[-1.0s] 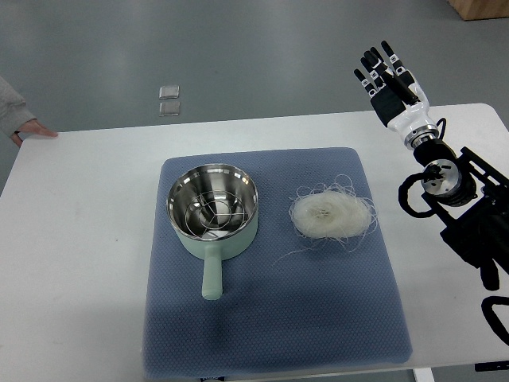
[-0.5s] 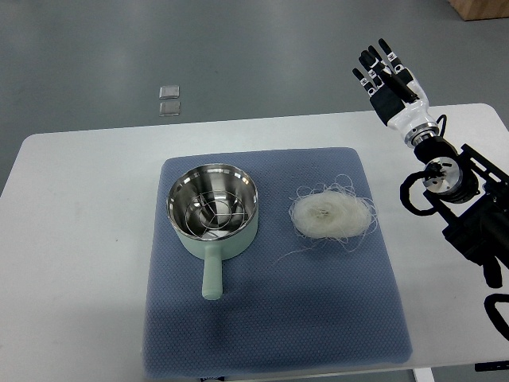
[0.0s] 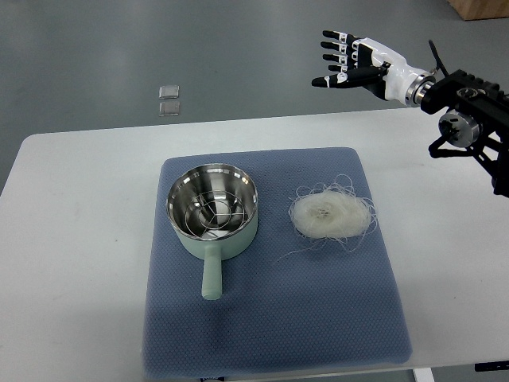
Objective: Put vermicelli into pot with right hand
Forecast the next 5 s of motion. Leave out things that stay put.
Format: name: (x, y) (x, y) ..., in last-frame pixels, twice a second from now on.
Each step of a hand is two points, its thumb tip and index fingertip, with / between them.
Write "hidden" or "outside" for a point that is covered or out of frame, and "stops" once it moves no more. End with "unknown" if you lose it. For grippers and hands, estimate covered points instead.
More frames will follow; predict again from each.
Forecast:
white vermicelli bundle: (332, 215) (332, 215) (332, 215) (332, 215) (332, 216) (334, 200) (329, 143) (304, 63) (296, 36) (278, 40) (202, 82)
right black-and-white robot hand: (313, 83)/(323, 33) (347, 156)/(306, 116) (335, 194)/(297, 155) (334, 219)/(298, 180) (339, 229)/(308, 192) (336, 206)/(317, 178) (328, 142)/(317, 115) (305, 59)/(300, 24) (298, 26)/(294, 1) (279, 30)/(276, 5) (201, 75)/(198, 44)

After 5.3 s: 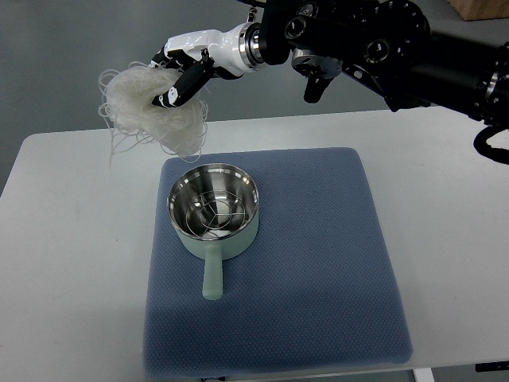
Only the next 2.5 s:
white vermicelli bundle: (155, 108) (181, 152) (207, 196) (210, 206) stops
right black-and-white robot hand: (154, 102)/(150, 68) (179, 147)/(173, 118) (205, 192)/(196, 168) (213, 201)/(195, 178) (217, 147)/(198, 119) outside

